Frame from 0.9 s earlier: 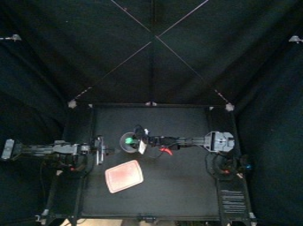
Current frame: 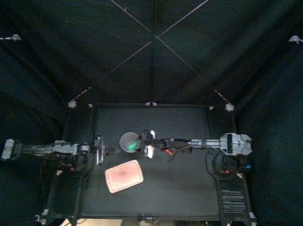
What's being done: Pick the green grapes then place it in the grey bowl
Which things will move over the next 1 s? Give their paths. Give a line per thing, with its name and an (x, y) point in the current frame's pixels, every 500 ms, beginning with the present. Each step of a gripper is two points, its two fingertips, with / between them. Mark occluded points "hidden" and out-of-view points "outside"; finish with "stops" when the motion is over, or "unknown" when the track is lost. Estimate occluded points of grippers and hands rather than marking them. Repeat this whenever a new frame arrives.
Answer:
right gripper: (132, 150)/(135, 137) (156, 159)/(156, 148) (165, 163)/(164, 152)

